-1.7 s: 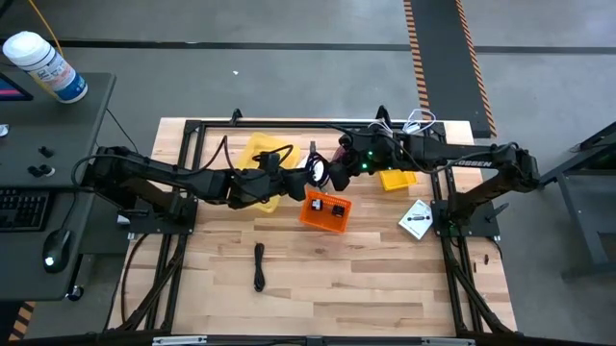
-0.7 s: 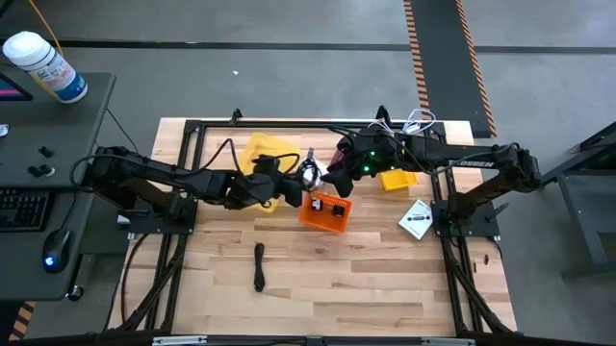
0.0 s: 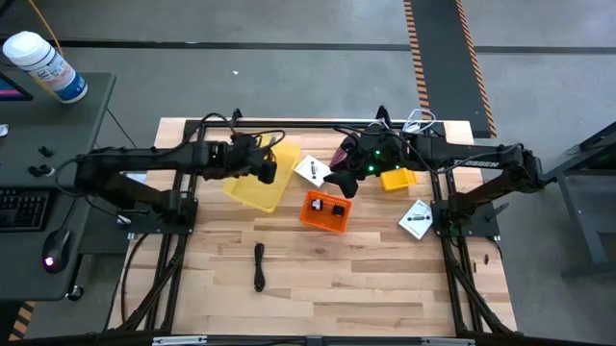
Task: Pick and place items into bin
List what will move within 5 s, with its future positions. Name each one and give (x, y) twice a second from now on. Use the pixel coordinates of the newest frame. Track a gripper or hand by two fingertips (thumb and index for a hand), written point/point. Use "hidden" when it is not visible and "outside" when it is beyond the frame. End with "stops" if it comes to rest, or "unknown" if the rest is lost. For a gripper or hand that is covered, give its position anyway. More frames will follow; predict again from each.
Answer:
long bundled black cable: (259, 267) (259, 267) (259, 267) (259, 267) (259, 267) (259, 267) (259, 267) (260, 268) (262, 266) (262, 217) (255, 175)
robot's left gripper: (261, 159)/(261, 159) (264, 152)/(267, 154) (265, 156)/(274, 160) (258, 208)/(264, 210) (243, 240)/(254, 242) (247, 251)/(266, 255) (250, 251)/(266, 254) (259, 249)/(260, 250) (267, 251)/(268, 251) (266, 202)/(266, 203) (255, 160)/(256, 160)

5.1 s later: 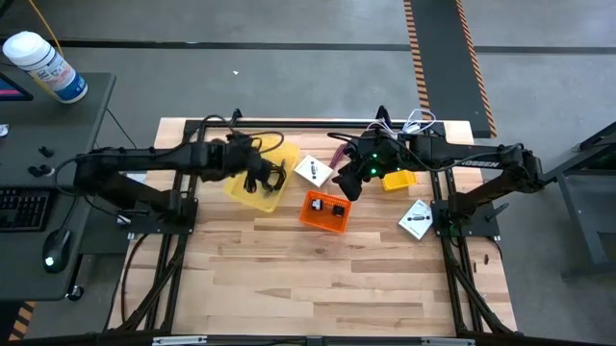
long bundled black cable: (253, 168) hidden hidden hidden (268, 160) stops
human hand: outside outside outside outside outside outside (365, 339)/(370, 331) (370, 322)/(375, 312) (369, 314)/(375, 305) (367, 317)/(373, 308) (363, 318)/(371, 308)
robot's left gripper: (254, 155)/(255, 155) (260, 148)/(261, 149) (256, 147)/(265, 155) (264, 161)/(272, 168) (279, 180)/(285, 186) (278, 187)/(281, 193) (276, 186)/(279, 191) (281, 178)/(285, 184) (287, 174)/(291, 180) (280, 159)/(283, 166) (273, 148)/(275, 154)
robot's right gripper: (332, 180)/(336, 174) (331, 178)/(336, 171) (332, 174)/(338, 167) (338, 157)/(346, 152) (338, 161)/(343, 154) (336, 150)/(339, 142) (338, 147)/(337, 138) (335, 140)/(331, 131) (337, 144)/(333, 137) (342, 152)/(338, 145) (342, 156)/(337, 148)

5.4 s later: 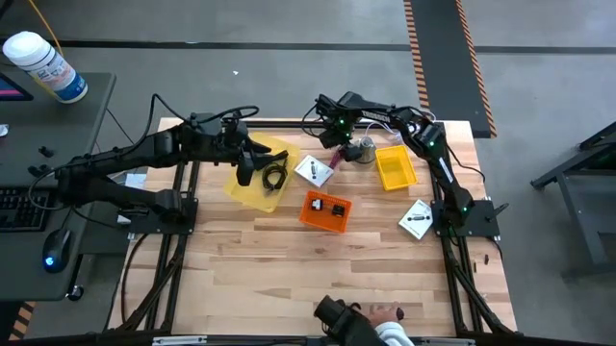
bundled maroon cable: (339, 155) (336, 151) (326, 147) (312, 149) (274, 170) (271, 171) (267, 172) stops
human hand: (362, 317)/(371, 307) (353, 319)/(363, 309) (349, 317)/(359, 308) (343, 335)/(351, 326) (322, 343)/(328, 337) outside outside outside outside outside outside
robot's left gripper: (271, 150)/(274, 157) (271, 150)/(274, 157) (272, 150)/(274, 156) (272, 150)/(274, 156) (266, 138)/(268, 145) (244, 121)/(246, 128) (246, 122)/(249, 130) (249, 123)/(252, 130) (263, 132)/(266, 139) stops
robot's right gripper: (341, 158)/(335, 148) (340, 158)/(337, 154) (337, 148)/(337, 147) (327, 142)/(327, 141) (288, 152)/(288, 151) (265, 151)/(262, 146) (271, 147)/(267, 134) (308, 143)/(309, 132) (320, 150)/(324, 142) (330, 165)/(334, 156) (333, 180)/(336, 174)

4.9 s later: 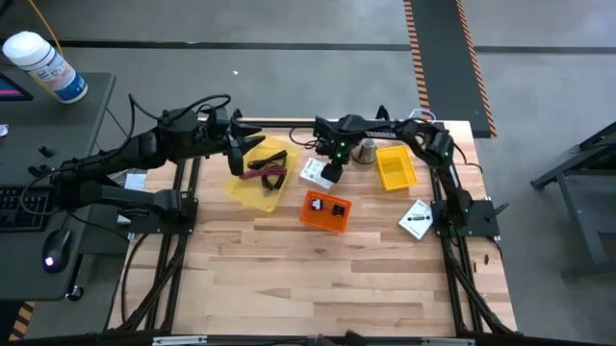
small white box: (318, 173) (316, 180) (318, 168) (321, 160) (331, 146) (363, 145) (389, 158) (395, 164) (397, 170) (398, 175) hidden
robot's right gripper: (332, 177)/(336, 169) (335, 182)/(335, 181) (333, 162)/(333, 162) (332, 153)/(332, 153) (346, 143)/(347, 143) (381, 142)/(381, 142) (407, 159)/(407, 159) (406, 165)/(406, 165) (408, 163)/(408, 163) (405, 165)/(411, 163) (406, 177)/(413, 175)

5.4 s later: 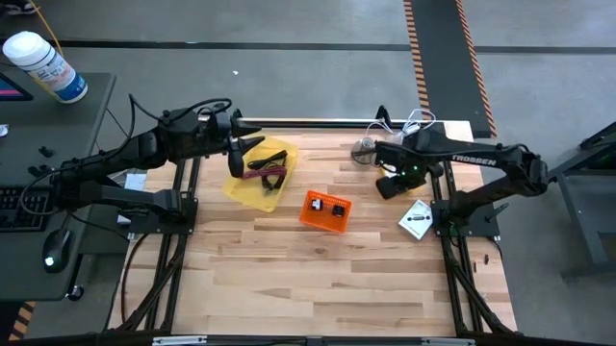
robot's left gripper: (262, 128)/(265, 136) (263, 141)/(265, 149) (264, 147)/(265, 155) (263, 148)/(265, 154) (263, 147)/(265, 154) (263, 145)/(265, 151) (263, 147)/(265, 153) (274, 153)/(277, 159) stops
robot's right gripper: (401, 191)/(407, 188) (400, 201)/(406, 199) (398, 216)/(401, 211) (397, 216)/(397, 208) (401, 223)/(400, 212) (399, 225)/(400, 215) (389, 221)/(390, 212) (407, 220)/(410, 211) (409, 225)/(410, 216) (403, 231)/(405, 218) (403, 233)/(404, 220)

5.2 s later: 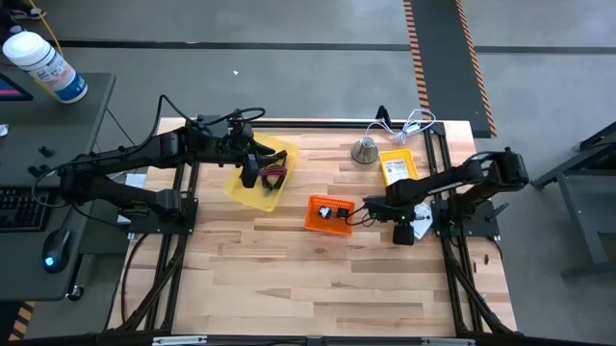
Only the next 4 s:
small white box: (417, 220) (413, 223) (410, 225) hidden hidden hidden hidden hidden (399, 174)
robot's right gripper: (404, 235)/(405, 222) (405, 231)/(405, 231) (393, 234)/(393, 234) (393, 202)/(393, 202) (399, 182)/(399, 182) (398, 181)/(398, 181) (397, 180)/(396, 178) (398, 179)/(397, 176) (374, 181)/(374, 181)

